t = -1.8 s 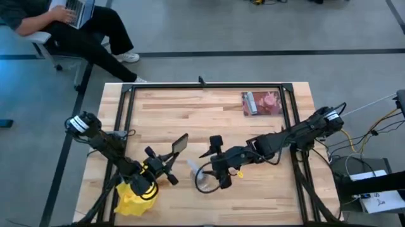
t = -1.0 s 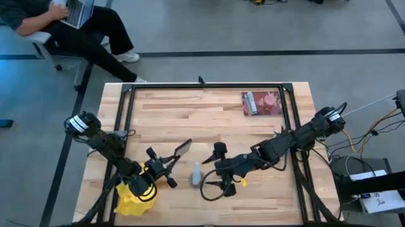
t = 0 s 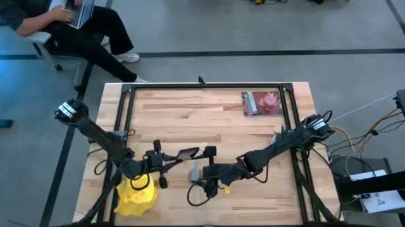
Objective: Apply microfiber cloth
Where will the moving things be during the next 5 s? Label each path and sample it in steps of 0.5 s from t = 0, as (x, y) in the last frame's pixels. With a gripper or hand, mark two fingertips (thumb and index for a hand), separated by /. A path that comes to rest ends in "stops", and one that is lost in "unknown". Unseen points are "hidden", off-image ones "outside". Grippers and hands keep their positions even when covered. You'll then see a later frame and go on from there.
black smartphone: (188, 153) (183, 153) (180, 153) (180, 153) (182, 153) (188, 147) (192, 143) (192, 146) (201, 145) stops
left gripper: (182, 157)/(183, 160) (177, 157)/(178, 160) (175, 157)/(176, 160) (175, 157)/(176, 161) (177, 156)/(178, 160) (182, 150)/(184, 153) (186, 146)/(187, 149) (186, 148)/(187, 152) (194, 147)/(195, 151) stops
right gripper: (191, 158)/(190, 182) (189, 156)/(189, 180) (187, 157)/(188, 180) (185, 158)/(188, 182) (193, 160)/(193, 183) (205, 164)/(201, 186) (200, 162)/(194, 182) (196, 159)/(190, 180) (200, 161)/(191, 182) stops

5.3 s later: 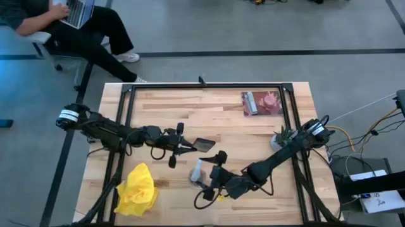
black smartphone: (204, 145) (204, 144) (197, 132) (195, 133) (193, 133) (196, 136) (199, 137) (198, 137) (198, 137) (198, 135) (192, 126)
left gripper: (196, 147)/(197, 150) (196, 146)/(197, 150) (191, 134)/(192, 137) (188, 129)/(189, 133) (186, 125)/(187, 128) (189, 124)/(190, 128) (190, 125)/(192, 128) (190, 126)/(191, 129) (189, 126)/(191, 129) (190, 125)/(191, 128) (182, 117)/(184, 120)

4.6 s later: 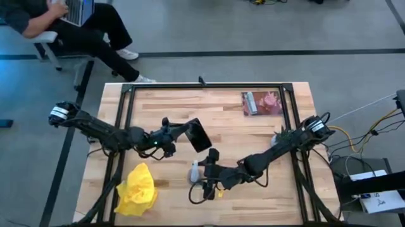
black smartphone: (198, 135) (191, 124) (188, 121) (189, 124) (190, 126) (191, 129) (191, 129) (192, 136) (182, 170) (160, 183) (149, 185)
clear spray bottle: (196, 175) (196, 173) (196, 172) (199, 170) (213, 163) (228, 156) stops
left gripper: (190, 125)/(191, 128) (180, 114)/(182, 118) (178, 114)/(180, 117) (180, 119)/(182, 123) (181, 124)/(182, 128) (182, 129)/(182, 132) (182, 131)/(182, 134) (181, 138)/(182, 141) (170, 169)/(170, 172) (150, 184)/(151, 187) (140, 186)/(141, 189)
right gripper: (196, 163)/(195, 181) (197, 164)/(196, 179) (197, 162)/(196, 178) (199, 157)/(198, 176) (213, 150)/(212, 169) (227, 144)/(226, 162) (230, 139)/(226, 156) (214, 149)/(213, 168) (204, 173)/(205, 187) (203, 179)/(204, 193) (201, 178)/(202, 192)

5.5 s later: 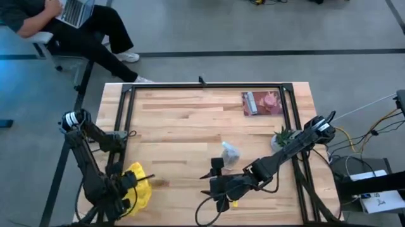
black smartphone: (139, 180) (136, 188) (134, 194) (135, 193) (138, 190) (148, 185) (154, 182) (161, 178) (167, 176) (167, 175) (176, 175)
yellow microfiber cloth: (134, 190) (133, 190) (132, 190) (132, 190) (134, 188) (142, 180) (148, 177) (154, 173) (159, 170) (163, 167) (175, 166)
clear spray bottle: (229, 156) (229, 156) (229, 156) (229, 156) (229, 156) (229, 156) (229, 156) (229, 156) (230, 156) (233, 154) (243, 148)
left gripper: (131, 180)/(132, 183) (128, 188)/(129, 191) (126, 192)/(127, 196) (127, 190)/(129, 195) (133, 182)/(135, 189) (144, 174)/(145, 181) (151, 172)/(152, 178) (158, 169)/(159, 176) (165, 167)/(166, 173) (171, 167)/(171, 173) (184, 167)/(183, 172)
right gripper: (199, 178)/(201, 192) (199, 177)/(200, 191) (198, 176)/(200, 192) (199, 176)/(201, 192) (200, 176)/(201, 192) (203, 174)/(204, 191) (213, 166)/(213, 181) (223, 158)/(223, 171) (232, 151)/(231, 162) (233, 149)/(232, 161) (241, 143)/(240, 155)

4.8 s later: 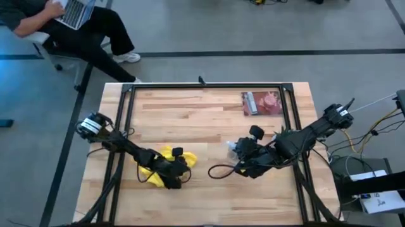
black smartphone: (168, 175) (187, 176) (193, 166) (192, 166) (192, 166) (192, 166) (192, 166) (192, 166) (192, 166) (191, 161) (191, 148)
yellow microfiber cloth: (166, 166) (189, 165) (189, 162) (190, 162) (191, 163) (191, 163) (192, 163) (192, 163) (192, 162) (190, 155) (189, 141)
clear spray bottle: (235, 154) (254, 140) (249, 129) (242, 124) (236, 118) stops
left gripper: (175, 166)/(175, 172) (197, 167)/(196, 172) (196, 158)/(194, 163) (194, 152)/(190, 158) (193, 146)/(187, 152) (182, 155)/(179, 159) (181, 157)/(178, 160) (179, 164)/(176, 166) (177, 169)/(175, 171) (180, 156)/(178, 159) (182, 138)/(180, 142)
right gripper: (234, 148)/(233, 161) (252, 136)/(250, 148) (247, 125)/(245, 136) (244, 118)/(238, 126) (242, 112)/(232, 116) (242, 109)/(232, 111) (244, 108)/(234, 106) (234, 133)/(229, 140) (221, 156)/(219, 168) (195, 154)/(194, 165) (186, 142)/(185, 152)

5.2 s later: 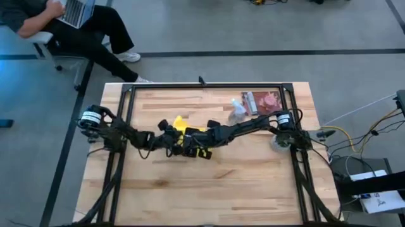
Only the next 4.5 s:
black smartphone: (190, 143) (188, 139) (184, 131) (187, 141) (190, 155) (191, 174) stops
yellow microfiber cloth: (189, 136) (188, 132) (183, 125) (187, 134) (190, 147) (192, 168) (193, 170) stops
left gripper: (183, 132)/(181, 136) (181, 129)/(179, 132) (177, 121)/(175, 125) (179, 129)/(177, 133) (180, 143)/(179, 147) (178, 172)/(177, 175) (185, 183)/(184, 186) (183, 176)/(181, 180) (179, 169)/(177, 173) (179, 172)/(177, 178)
right gripper: (186, 136)/(185, 146) (183, 133)/(183, 143) (178, 125)/(178, 136) (181, 135)/(182, 146) (185, 149)/(185, 160) (189, 173)/(190, 182) (188, 173)/(187, 181) stops
hand on the left: (59, 3)/(65, 9) (59, 3)/(65, 9) (63, 6)/(73, 13) (64, 6)/(74, 14) (65, 6)/(75, 15) (64, 6)/(75, 14) (61, 4)/(72, 11) (61, 4)/(72, 10) stops

